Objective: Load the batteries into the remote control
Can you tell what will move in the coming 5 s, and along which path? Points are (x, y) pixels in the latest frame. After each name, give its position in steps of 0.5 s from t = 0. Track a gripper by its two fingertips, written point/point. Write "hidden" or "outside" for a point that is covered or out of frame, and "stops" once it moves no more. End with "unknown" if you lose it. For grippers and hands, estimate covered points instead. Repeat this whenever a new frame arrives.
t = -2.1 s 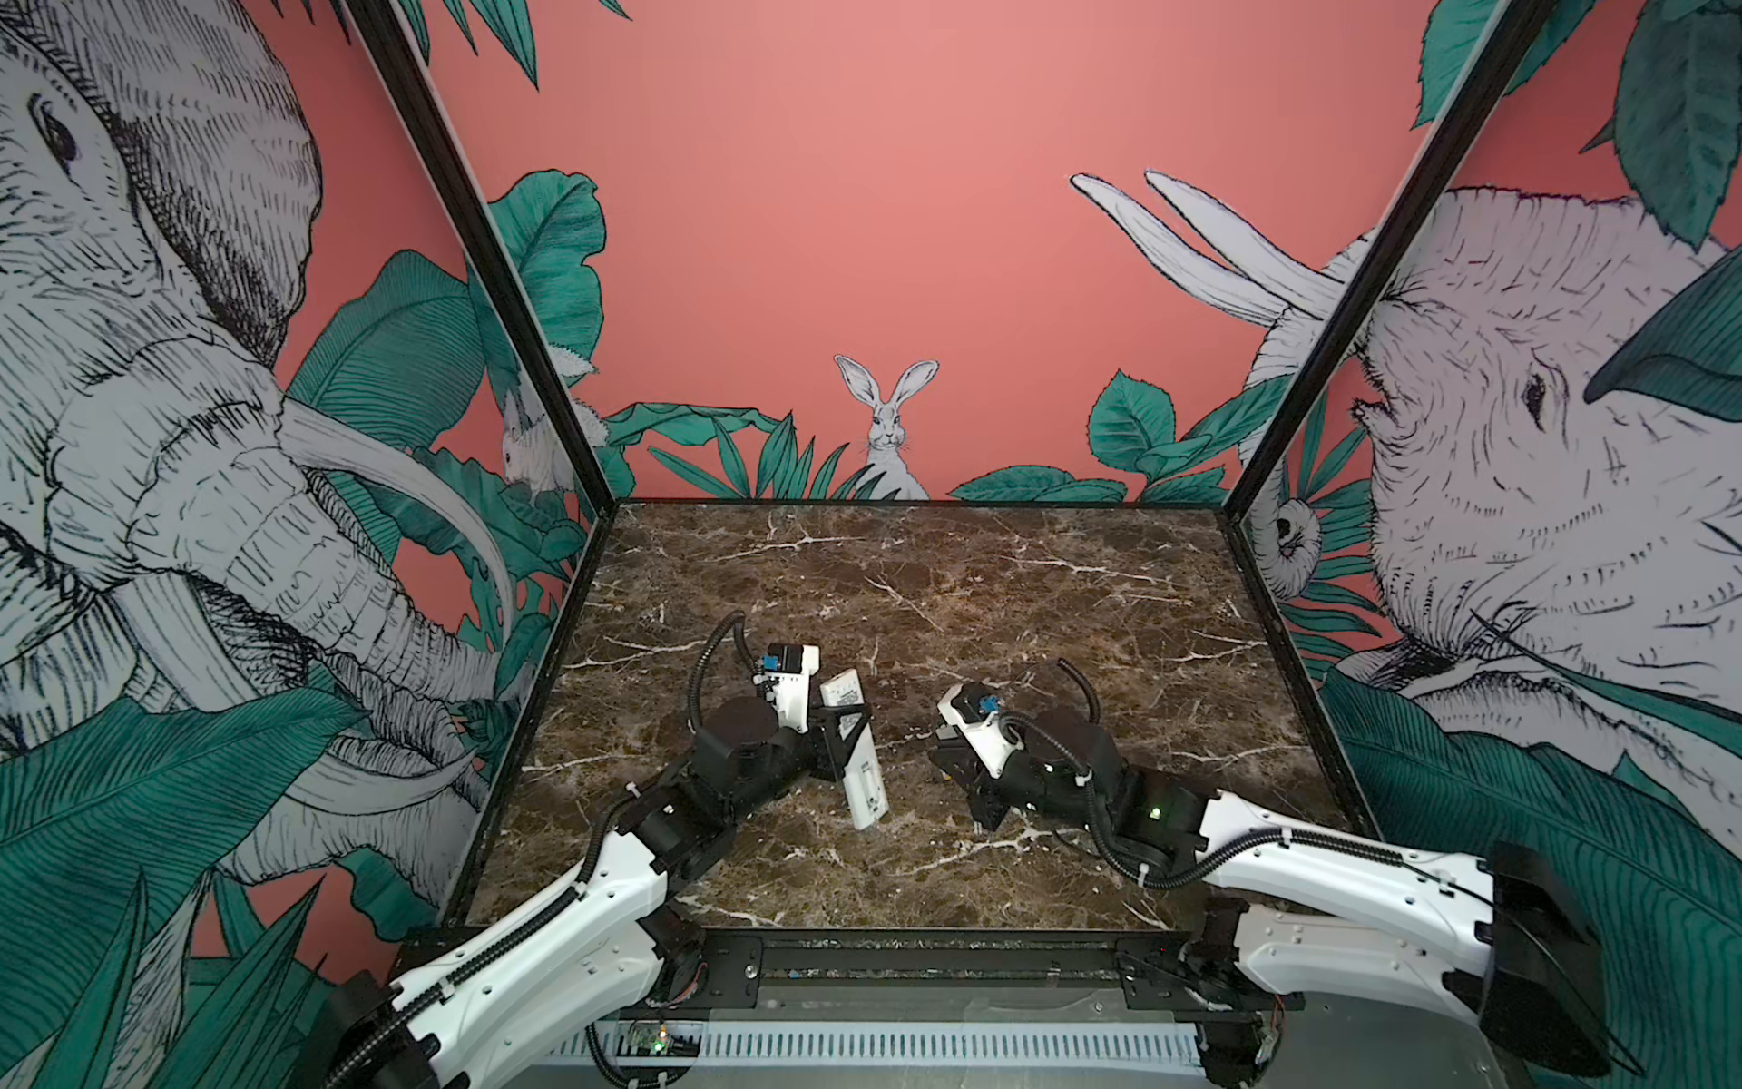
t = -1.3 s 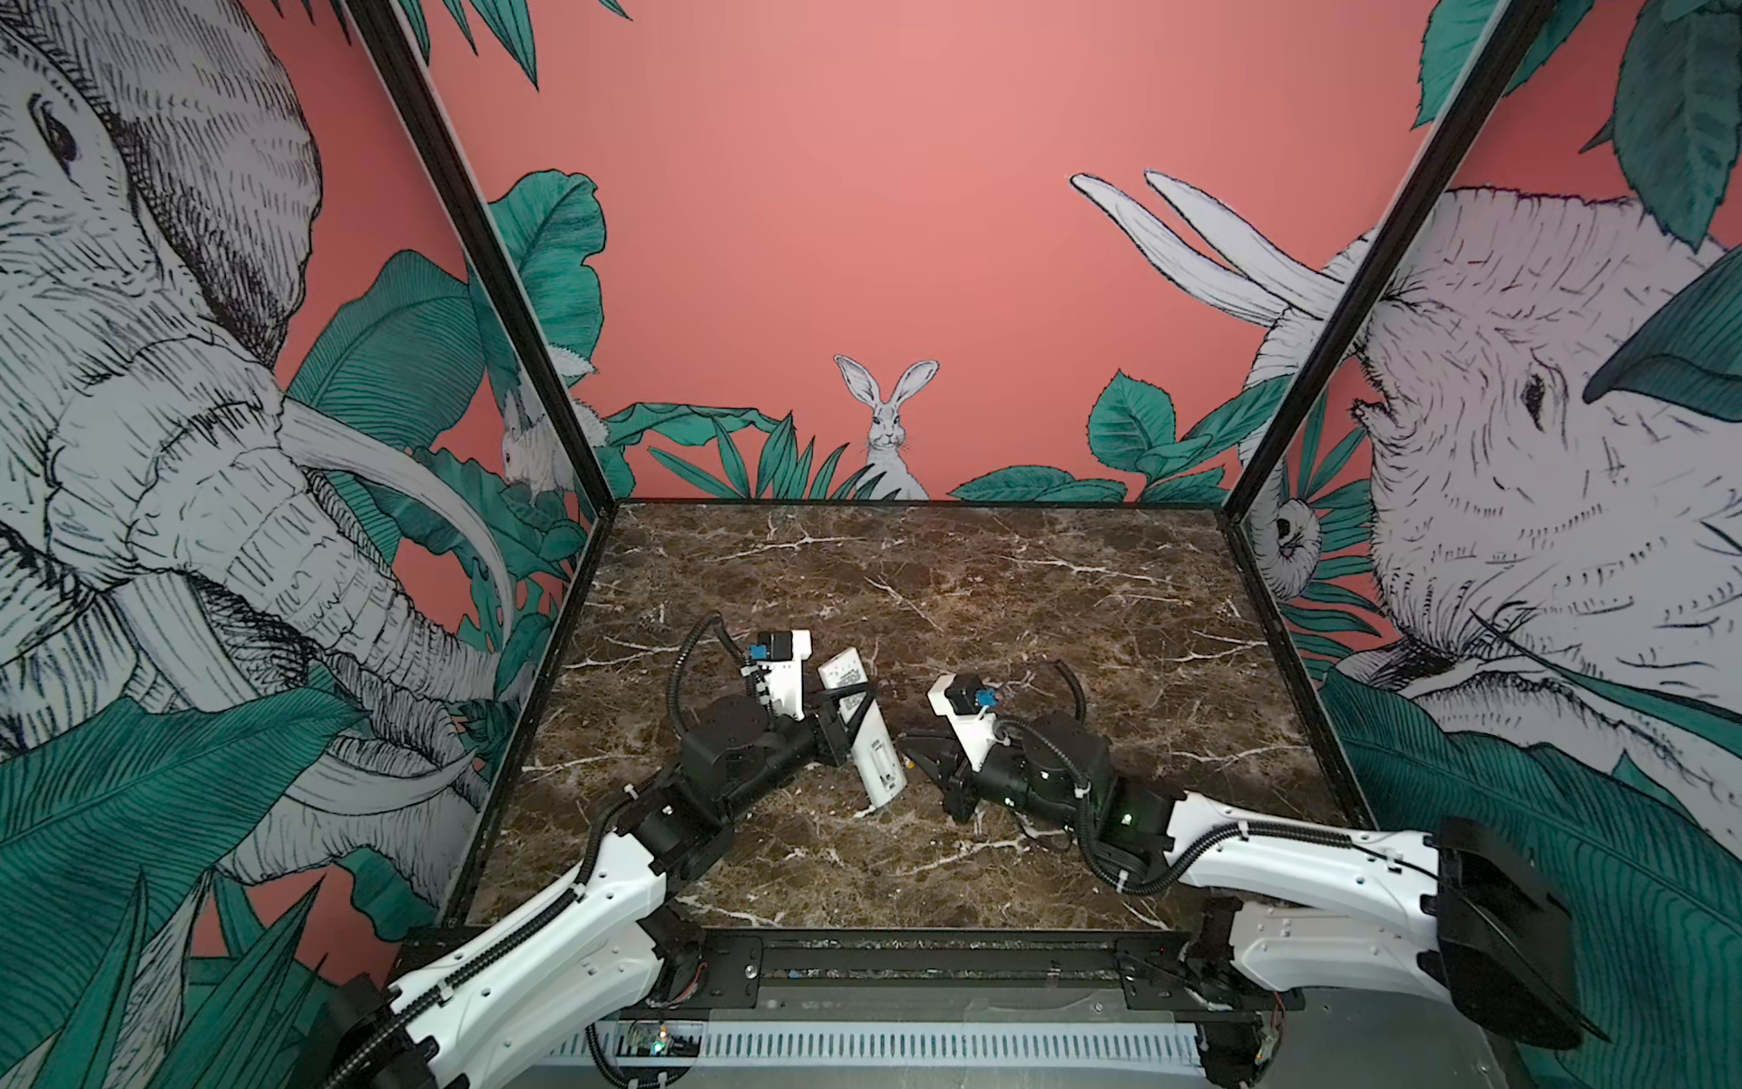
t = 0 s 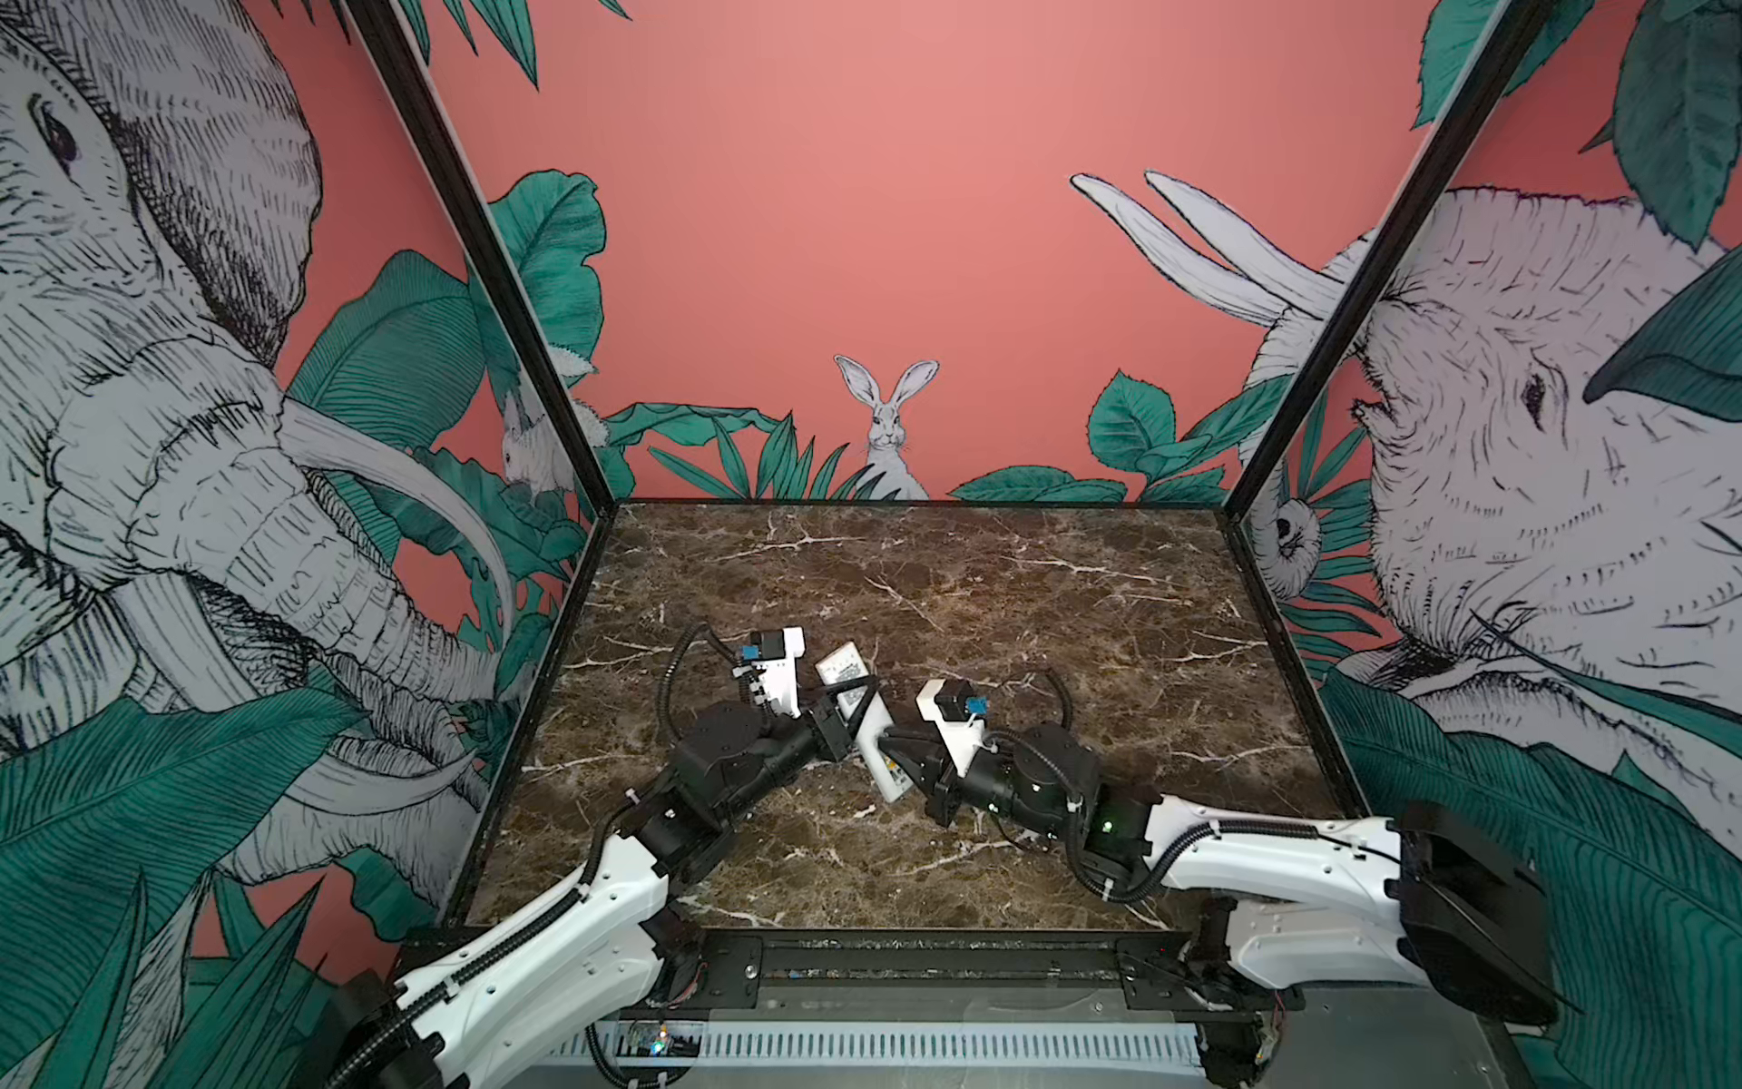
robot's right gripper: (879, 744)/(882, 739) (881, 748)/(884, 743) (877, 751)/(884, 739) (874, 756)/(887, 736) (874, 760)/(891, 732) (878, 766)/(898, 735) (892, 787)/(907, 746) (909, 793)/(912, 757) (912, 787)/(912, 761) (899, 786)/(899, 762) (890, 784)/(891, 761)

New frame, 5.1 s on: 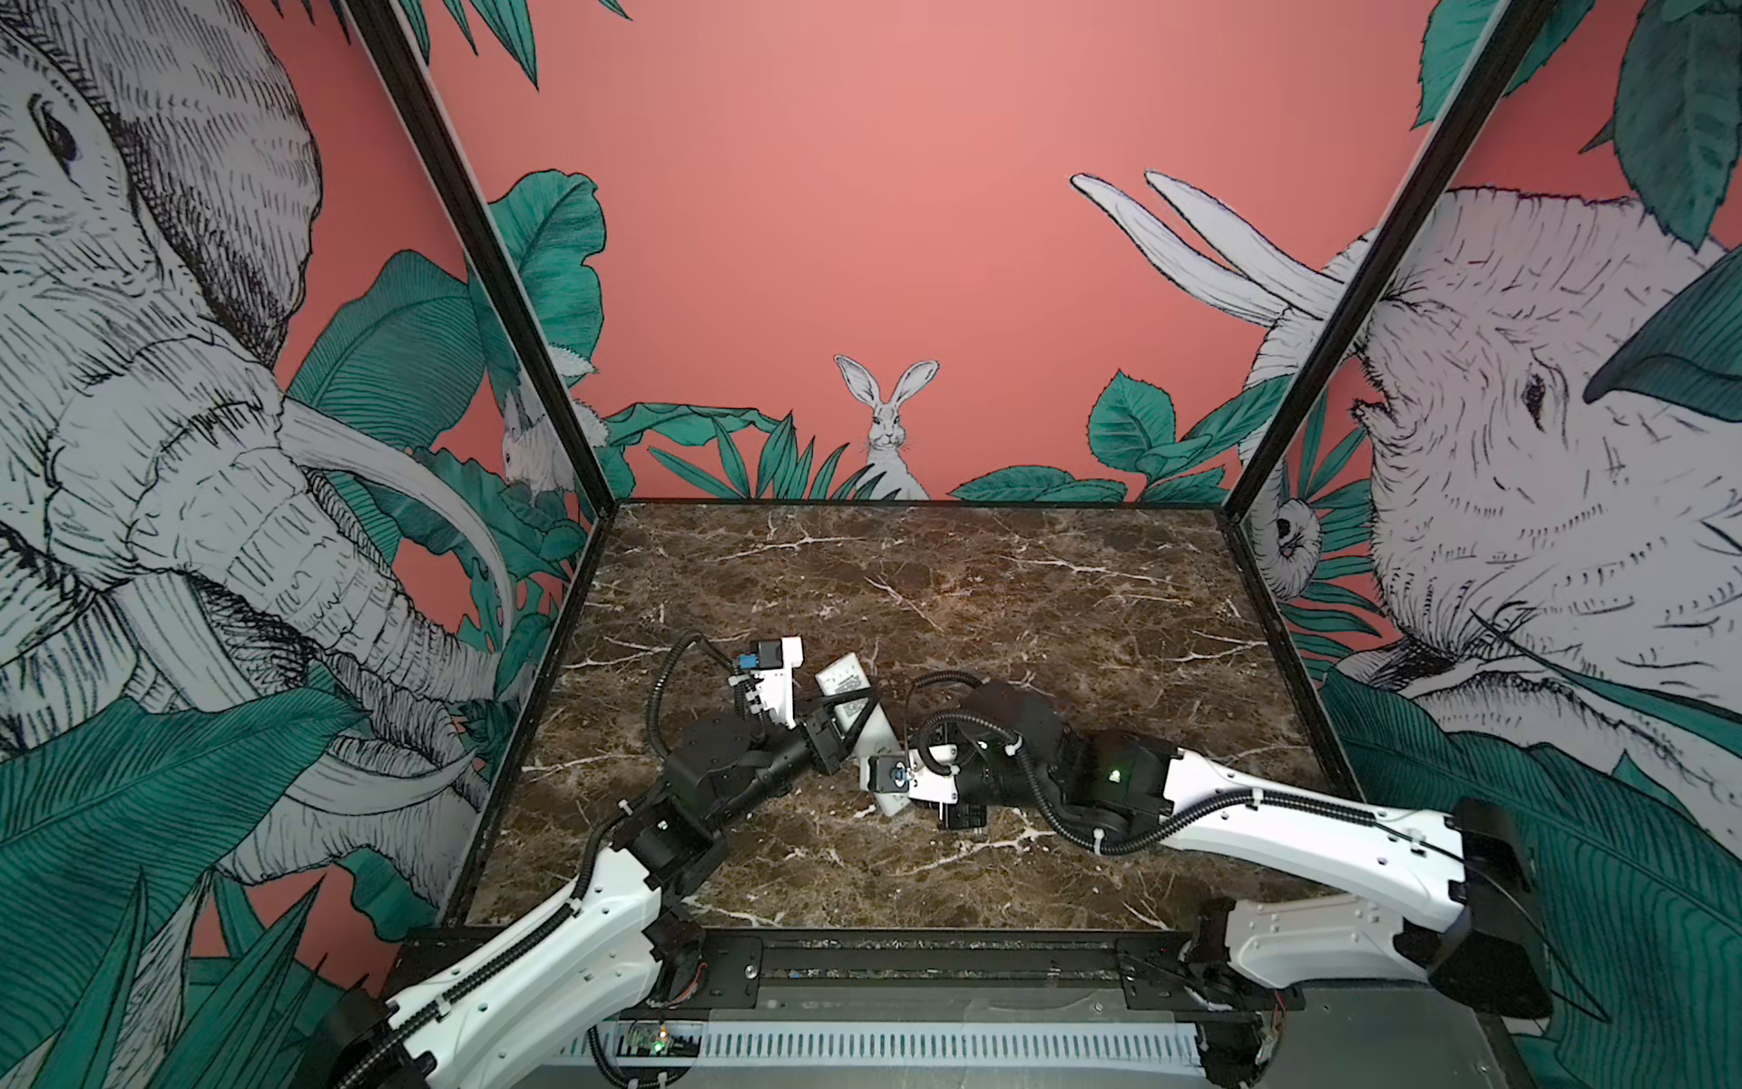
robot's right gripper: (890, 784)/(890, 762) (890, 781)/(890, 760) (889, 778)/(889, 756) (884, 770)/(884, 751) (882, 771)/(882, 758) (881, 771)/(881, 763) (879, 771)/(879, 768) (885, 787)/(887, 753) (928, 774)/(940, 736) (995, 734)/(1024, 706) (1015, 767)/(1050, 744)

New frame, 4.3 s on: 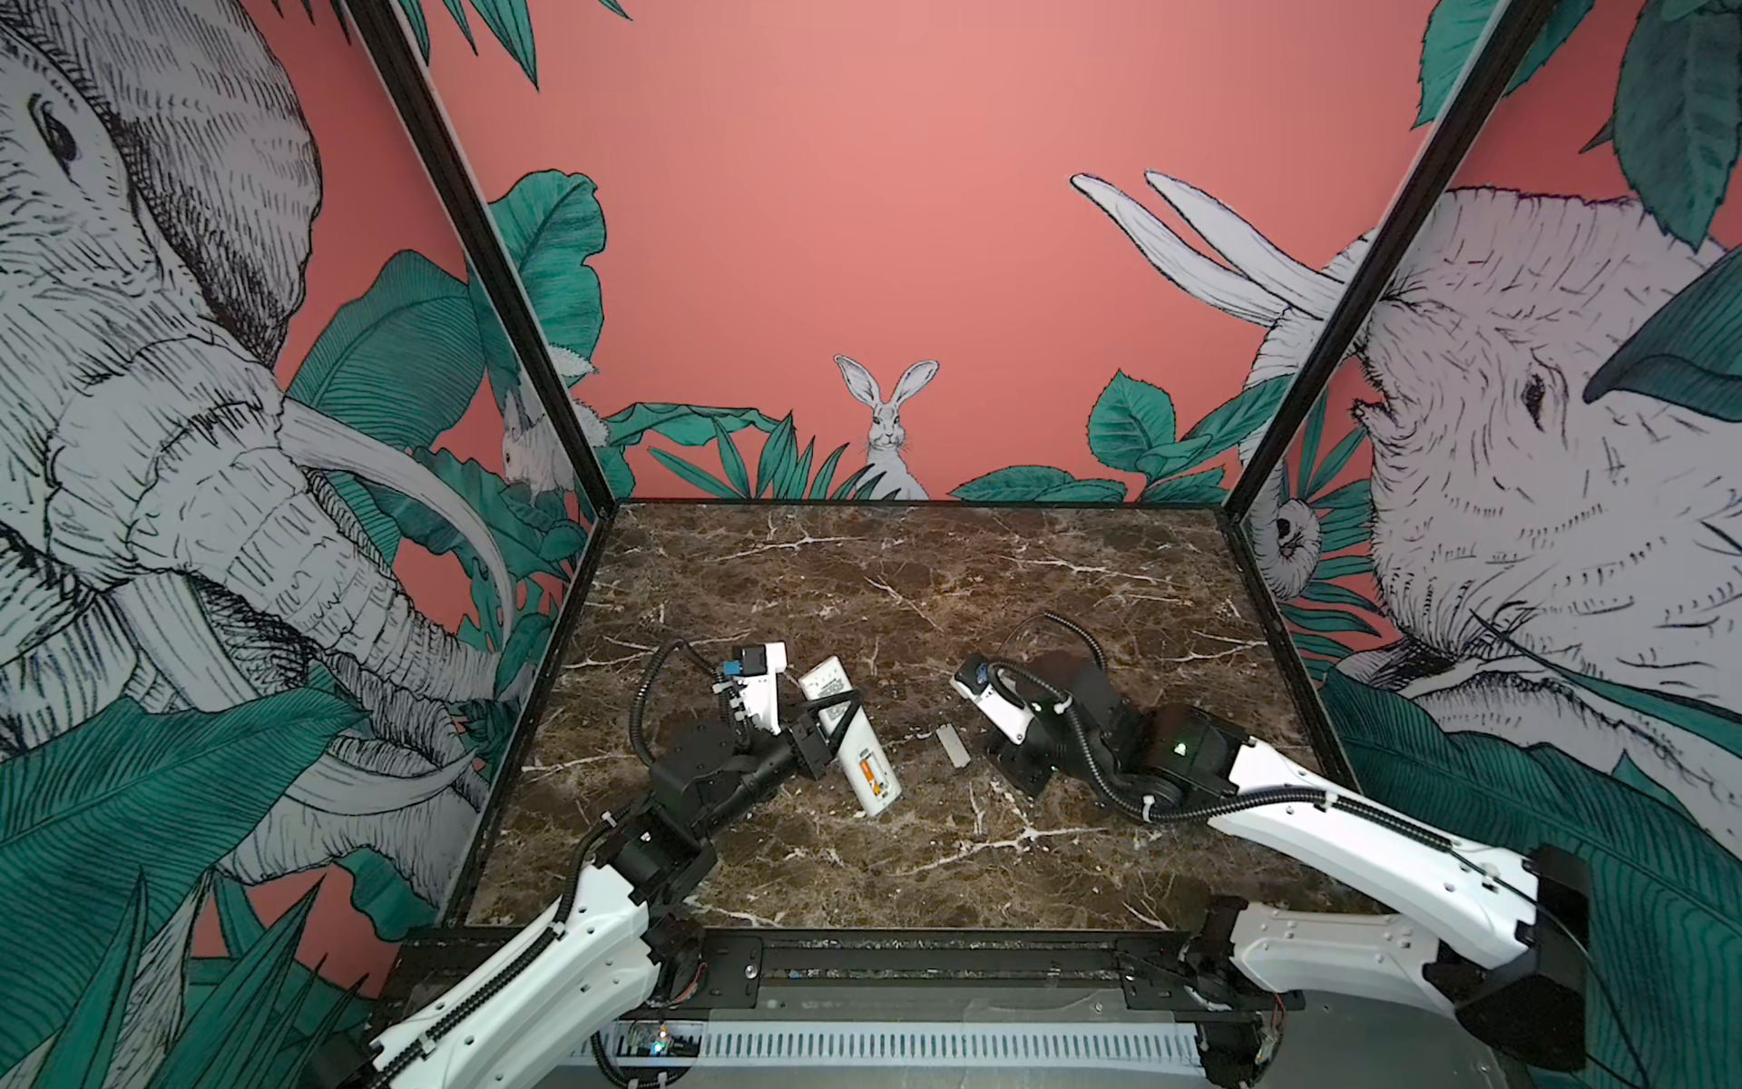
white remote control: (852, 735) (849, 736) (846, 738) (846, 735) (841, 724) (835, 718) (832, 717) (830, 719) (818, 730) stops
robot's left gripper: (851, 694)/(859, 695) (851, 699)/(860, 700) (850, 698)/(858, 699) (850, 695)/(858, 696) (843, 684)/(850, 684) (836, 678)/(843, 678) (834, 676)/(840, 676) (831, 678)/(837, 678) (820, 690)/(827, 691) stops
robot's right gripper: (975, 741)/(1000, 707) (1014, 755)/(1047, 732) (1016, 774)/(1053, 745) (1009, 760)/(1037, 720) (1012, 783)/(1049, 759) (1002, 793)/(1042, 779) (1010, 787)/(1034, 778) (982, 791)/(986, 787) (976, 811)/(979, 806) (972, 817)/(978, 805) (963, 804)/(983, 775)

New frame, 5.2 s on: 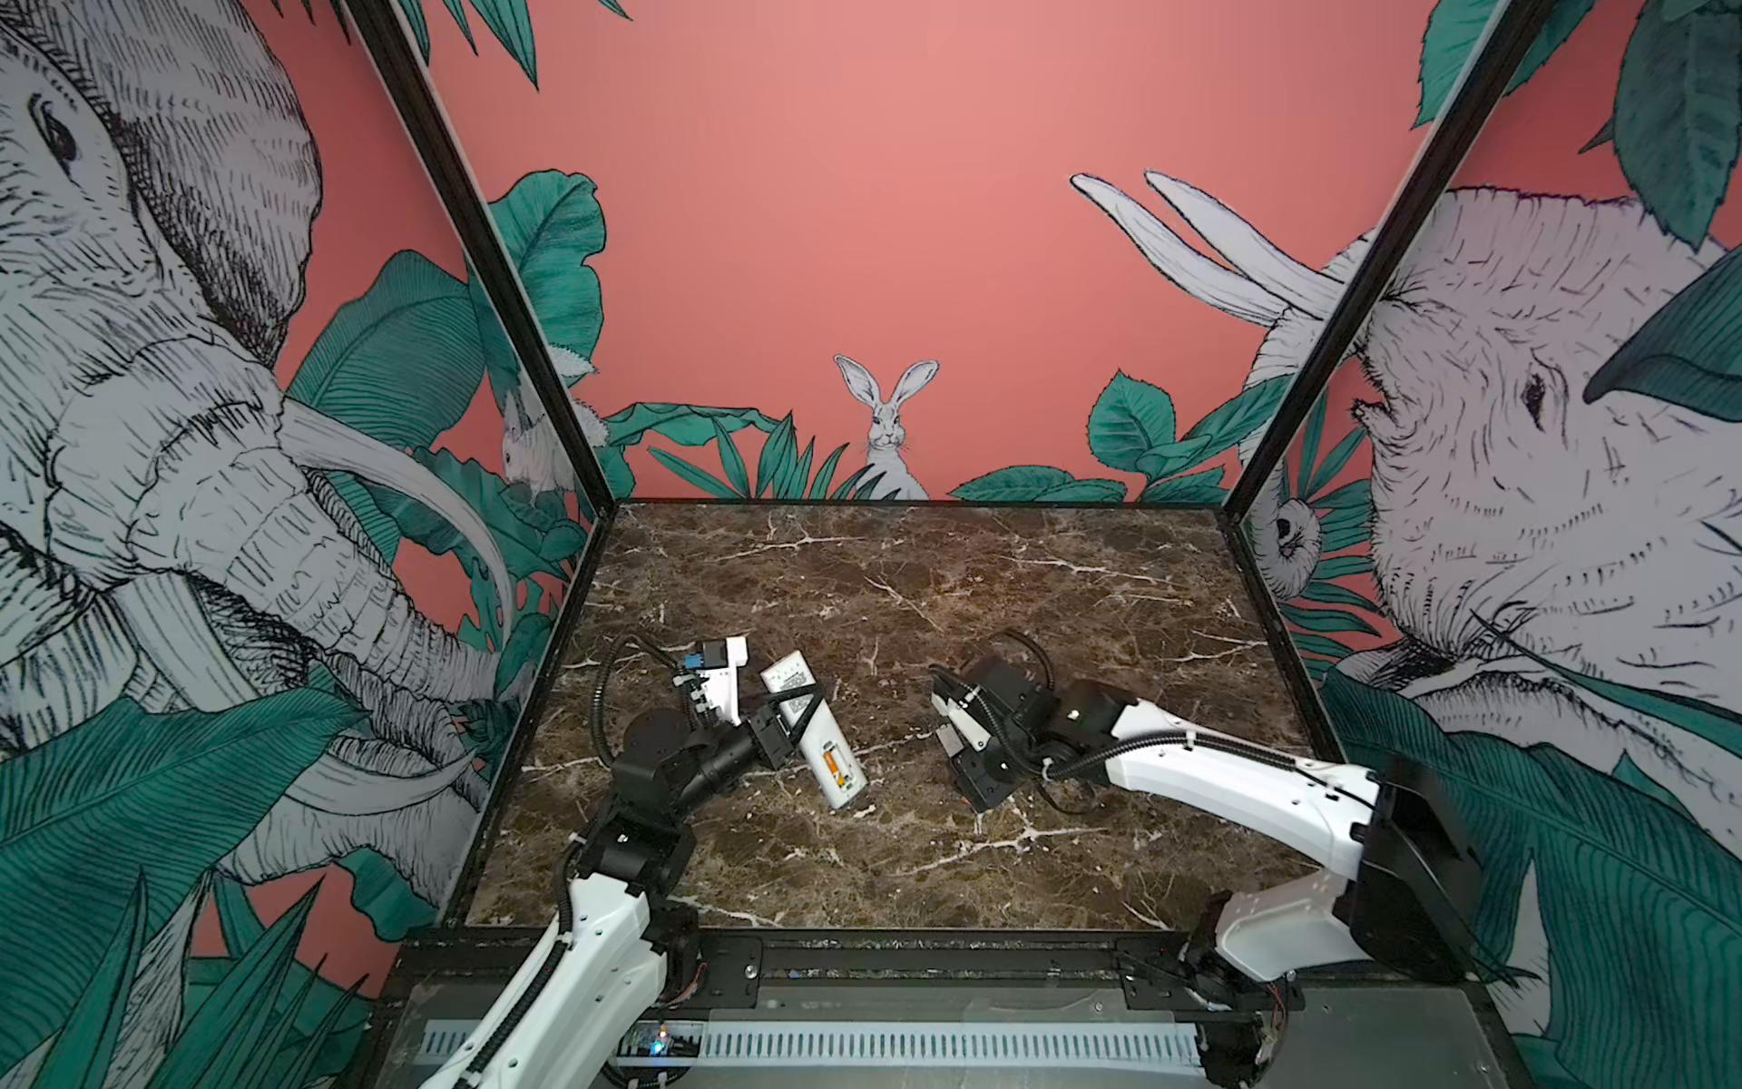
robot's right gripper: (955, 784)/(989, 758) (953, 758)/(1001, 777) (956, 775)/(995, 810) (958, 785)/(989, 819) (960, 783)/(988, 816) (970, 789)/(993, 817) (975, 791)/(985, 804) stops

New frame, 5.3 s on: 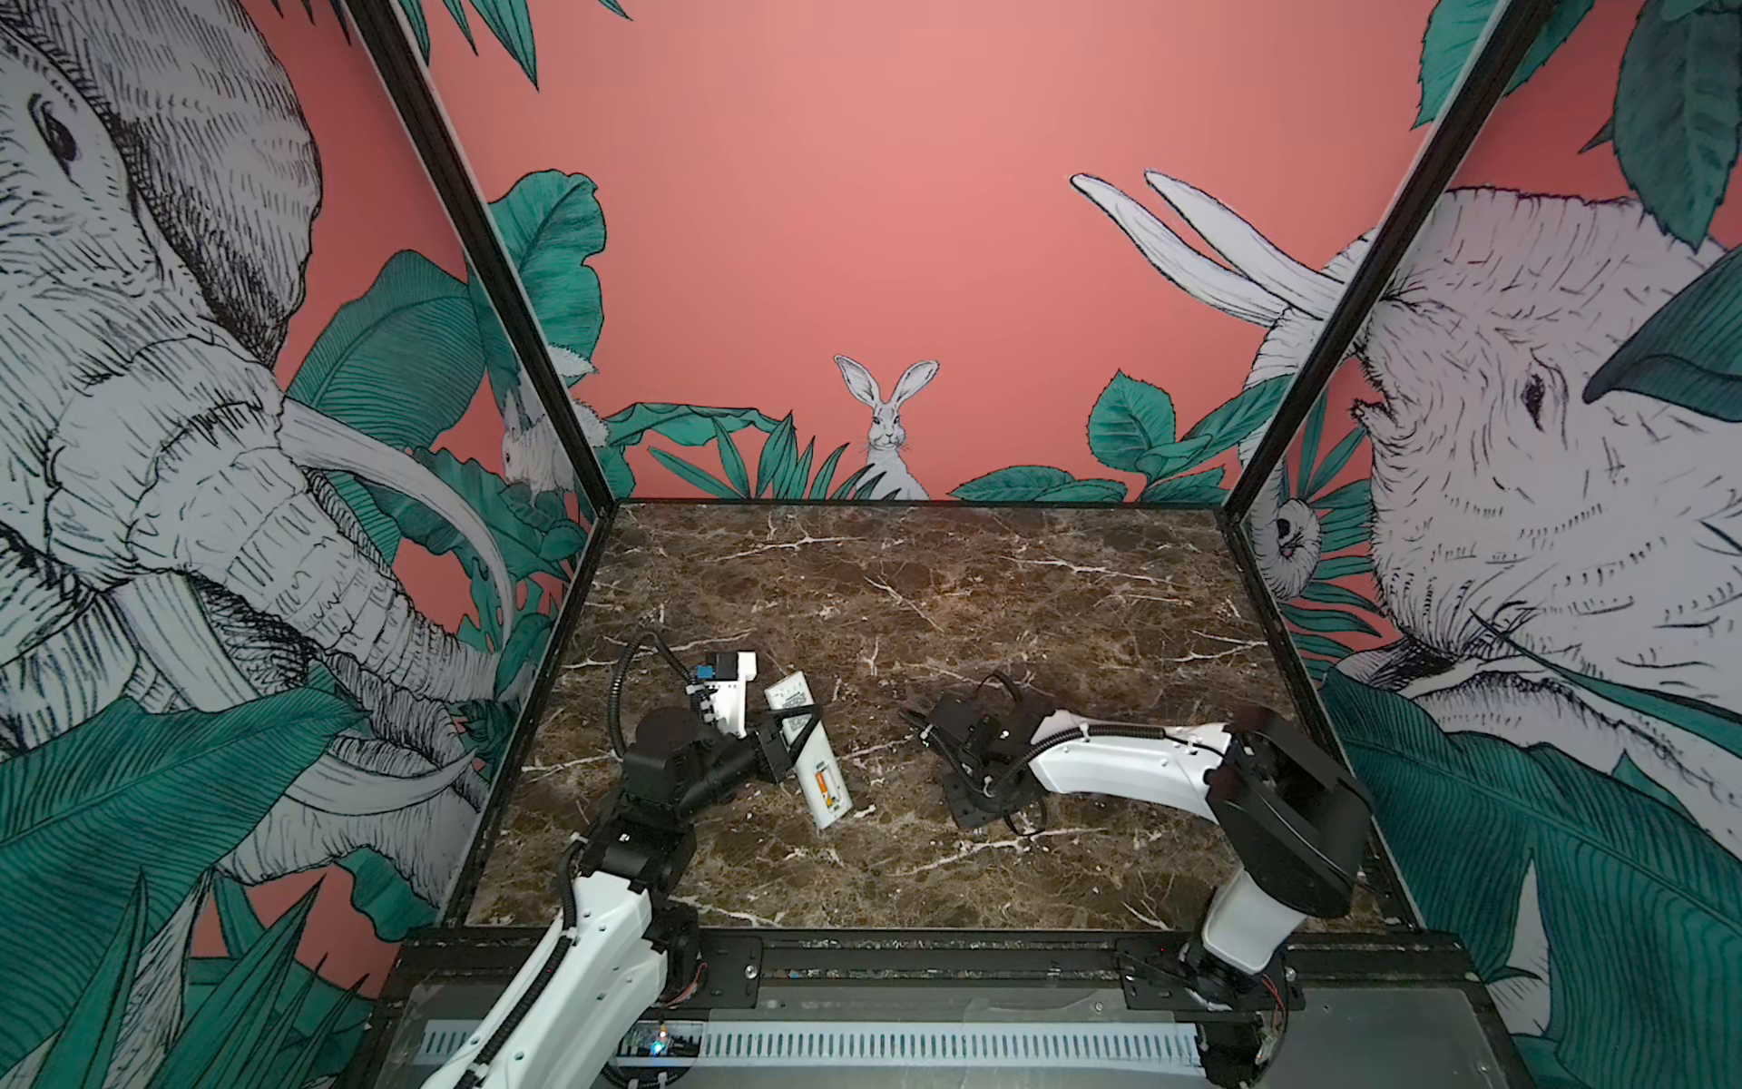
robot's right gripper: (970, 812)/(986, 807) (975, 816)/(982, 813) (966, 818)/(972, 815) (914, 778)/(919, 775) (870, 780)/(876, 777) (866, 785)/(871, 781) (866, 785)/(871, 781) (864, 783)/(869, 779) stops

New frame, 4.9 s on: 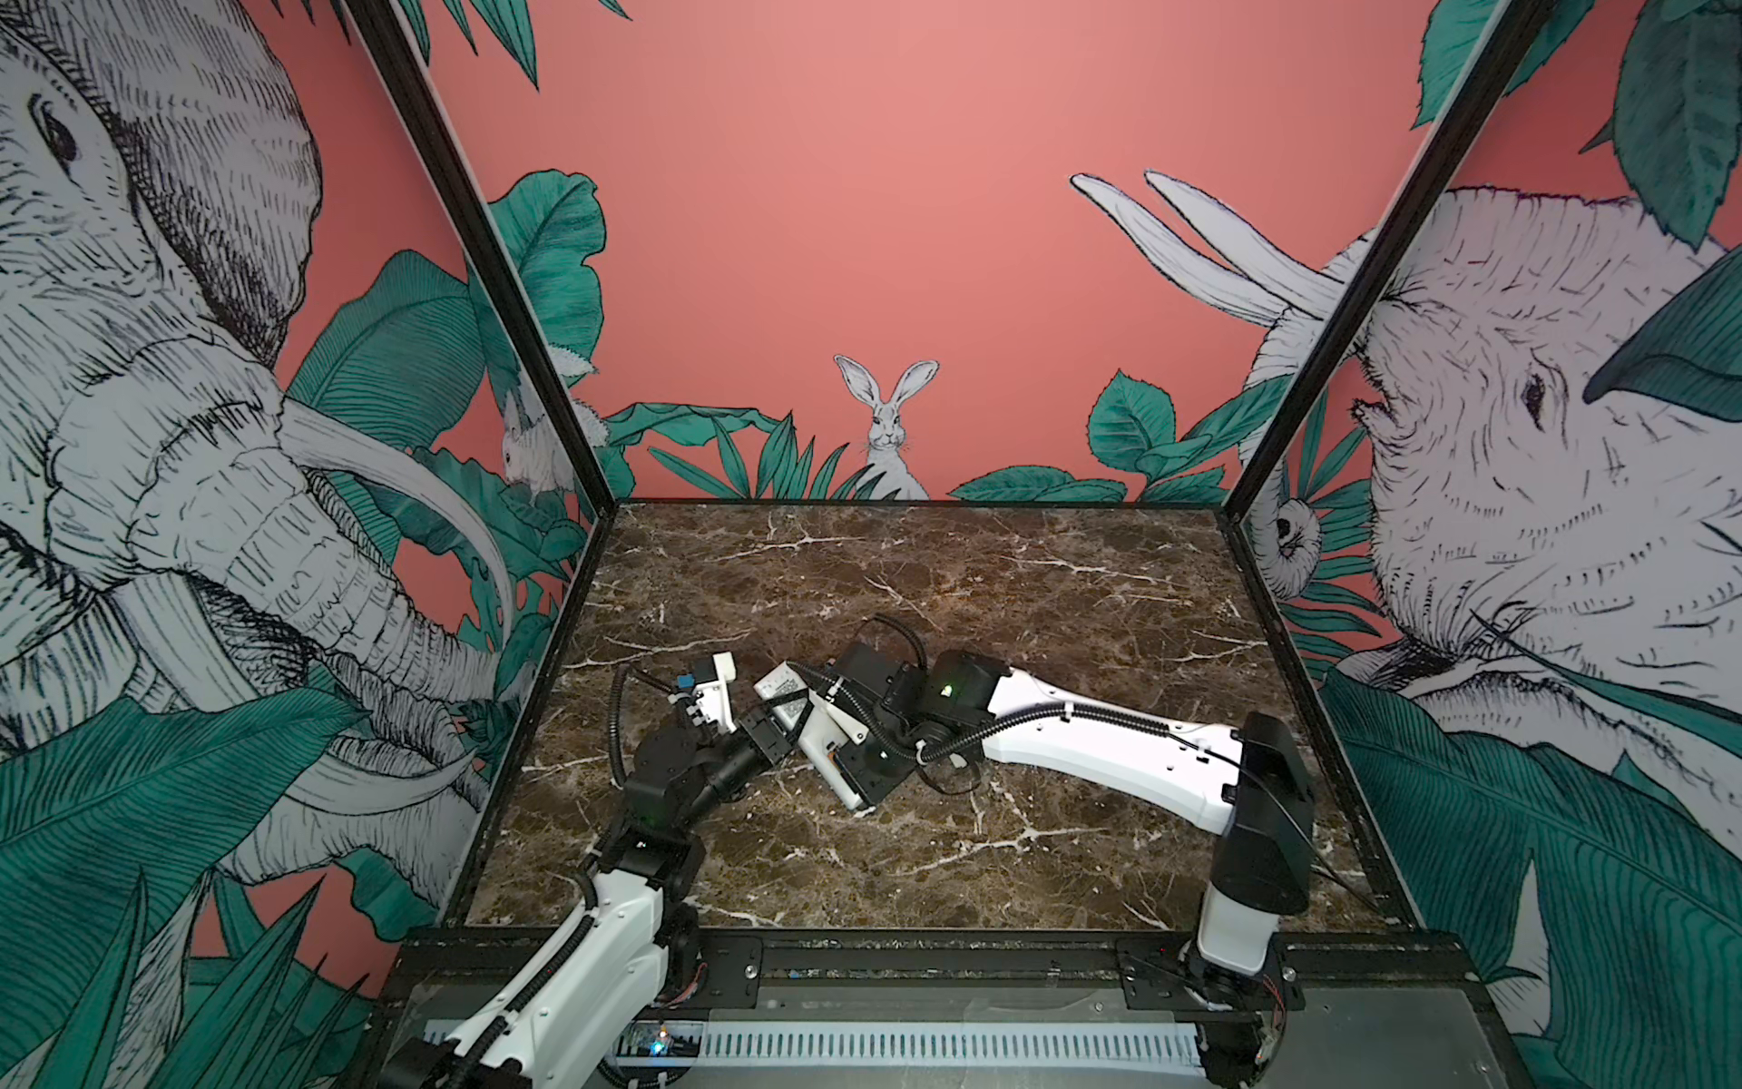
robot's right gripper: (856, 774)/(863, 769) (854, 773)/(866, 764) (841, 774)/(859, 759) (874, 775)/(900, 734) (891, 813)/(900, 755) (884, 836)/(878, 780) (873, 824)/(868, 794) (869, 817)/(865, 796) (867, 820)/(863, 795) (865, 816)/(862, 797) (858, 806)/(856, 793)

